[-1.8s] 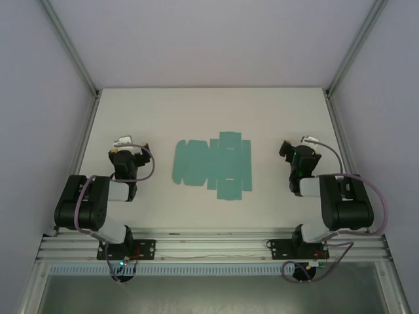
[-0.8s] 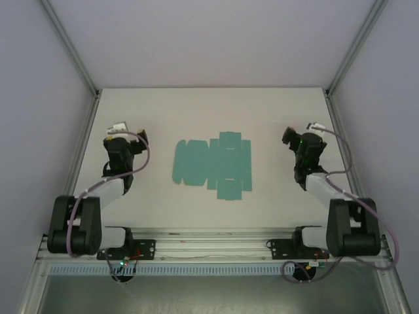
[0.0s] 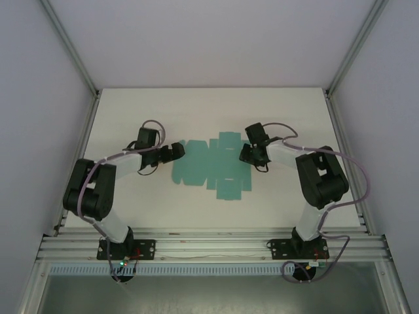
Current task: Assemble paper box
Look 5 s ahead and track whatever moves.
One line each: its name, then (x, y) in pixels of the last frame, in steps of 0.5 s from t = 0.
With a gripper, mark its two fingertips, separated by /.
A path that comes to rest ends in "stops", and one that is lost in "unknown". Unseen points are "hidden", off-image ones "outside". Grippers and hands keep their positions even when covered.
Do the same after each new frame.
teal paper box blank: (213, 165) (215, 163) (217, 157) (218, 143) (218, 138) (218, 139) (217, 140) (215, 152) (213, 167) (212, 171) (213, 171)
robot's left gripper: (167, 156)/(184, 151) (179, 154)/(190, 149) (192, 148)/(196, 145) (192, 142)/(193, 142) (189, 122)/(189, 122) (186, 123)/(186, 123) (184, 126)/(186, 127) (155, 150)/(173, 143) (176, 132)/(191, 126) (196, 130)/(207, 127) (205, 141)/(211, 139)
robot's right gripper: (239, 158)/(245, 159) (240, 156)/(245, 157) (239, 153)/(244, 154) (243, 150)/(255, 153) (257, 138)/(264, 136) (257, 136)/(258, 135) (250, 138)/(250, 138) (237, 153)/(237, 153) (220, 144)/(220, 144) stops

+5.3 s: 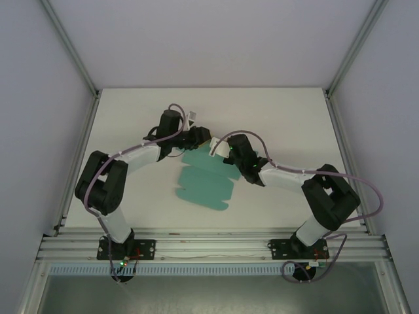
teal paper box blank: (213, 171) (211, 169) (209, 163) (209, 165) (207, 165) (209, 163) (209, 165) (210, 170) (216, 173) stops
robot's left gripper: (212, 139)/(215, 137) (203, 139)/(214, 135) (157, 156)/(175, 150) (170, 154)/(183, 152) (186, 157)/(194, 158) (195, 155)/(197, 156) (195, 155)/(196, 155) (192, 161)/(193, 161) (181, 162)/(190, 157) (173, 139)/(191, 147) (182, 143)/(190, 152)
robot's right gripper: (222, 142)/(222, 142) (221, 142)/(221, 142) (227, 139)/(227, 139) (228, 141)/(228, 141) (225, 143)/(225, 142) (226, 141)/(226, 141) (224, 145)/(224, 144) (213, 154)/(213, 154) (218, 152)/(218, 152) stops

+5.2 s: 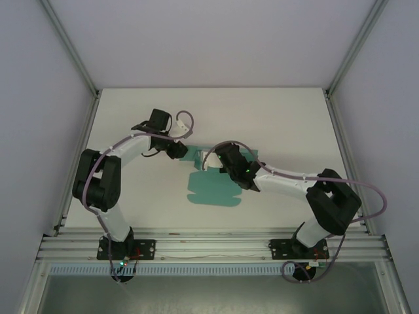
robot's left gripper: (185, 147)/(188, 151) (191, 150)/(192, 150) (196, 153)/(197, 154) (197, 156)/(199, 156) (169, 147)/(189, 146) (160, 150)/(177, 147) (184, 156)/(195, 159) (189, 154)/(202, 161) (189, 159)/(202, 167) (186, 158)/(201, 168) (192, 157)/(206, 167)

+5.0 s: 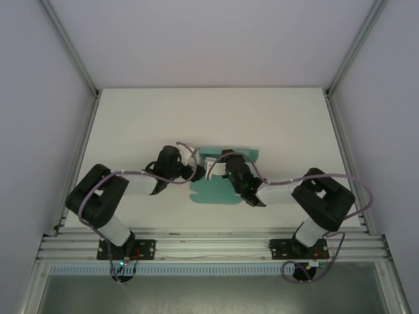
teal paper box blank: (222, 175) (222, 177) (222, 178) (221, 177) (220, 176) (219, 175) stops
robot's left gripper: (192, 157)/(206, 167) (192, 157)/(205, 167) (191, 159)/(206, 171) (195, 155)/(209, 167) (201, 155)/(208, 161) (199, 155)/(202, 157) (190, 150)/(204, 160) (197, 150)/(208, 161) (204, 151)/(212, 158) (204, 151)/(211, 157) (180, 145)/(196, 154)

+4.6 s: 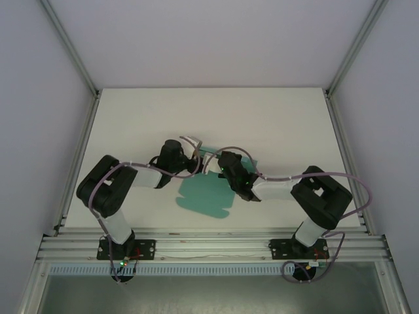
teal paper box blank: (215, 181) (217, 177) (218, 174) (222, 173) (223, 173) (222, 172) (221, 170) (219, 168) (219, 171) (219, 175) (217, 174)
robot's left gripper: (201, 151)/(210, 159) (179, 144)/(195, 153) (165, 142)/(184, 146) (188, 145)/(198, 151) (200, 149)/(209, 156) (204, 156)/(211, 163) (207, 152)/(210, 154) (209, 148)/(210, 148) (206, 153)/(207, 153) (209, 156)/(209, 157) (208, 154)/(210, 156)
robot's right gripper: (218, 154)/(218, 154) (220, 150)/(220, 150) (218, 150)/(218, 150) (220, 149)/(220, 149) (223, 149)/(223, 149) (222, 151)/(221, 151) (223, 149)/(223, 149) (221, 151)/(221, 147) (222, 147)/(233, 130) (212, 146)/(218, 138) (211, 149)/(216, 143)

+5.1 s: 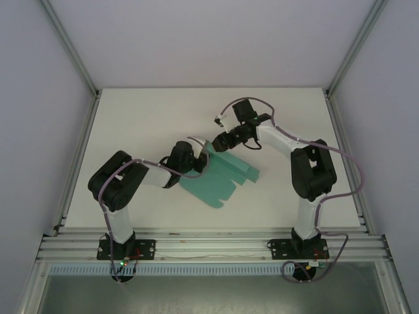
teal paper box blank: (217, 174) (218, 171) (218, 165) (218, 164) (217, 164) (214, 164) (212, 161) (210, 158) (209, 158) (209, 157) (209, 151)
robot's left gripper: (208, 152)/(211, 154) (213, 145)/(214, 146) (208, 144)/(209, 144) (206, 147)/(207, 147) (207, 148)/(209, 148) (204, 153)/(207, 154) (202, 145)/(203, 145) (193, 147)/(194, 147) (191, 146)/(192, 146) (192, 145)/(193, 145) (193, 142)/(194, 142)
robot's right gripper: (211, 148)/(216, 142) (212, 145)/(217, 139) (229, 142)/(241, 135) (238, 158)/(247, 151) (237, 153)/(238, 153) (235, 154)/(236, 154) (234, 150)/(234, 149) (233, 149)/(246, 141) (235, 124)/(256, 117) (222, 145)/(240, 136) (219, 133)/(241, 129)

